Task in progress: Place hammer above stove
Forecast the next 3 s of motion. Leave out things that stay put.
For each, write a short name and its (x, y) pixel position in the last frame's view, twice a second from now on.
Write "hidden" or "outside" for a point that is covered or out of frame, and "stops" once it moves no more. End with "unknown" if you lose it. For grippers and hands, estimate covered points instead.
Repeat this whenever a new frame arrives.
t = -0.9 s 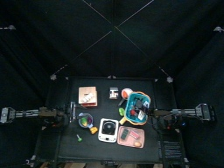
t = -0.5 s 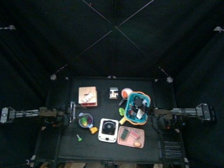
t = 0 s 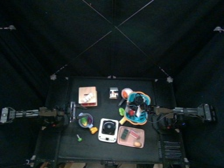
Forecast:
wooden toy hammer: (132, 108) (122, 109) (116, 109) hidden hidden (109, 109) (109, 109)
robot's right gripper: (131, 105) (121, 108) (113, 108) (112, 108) (112, 108) stops

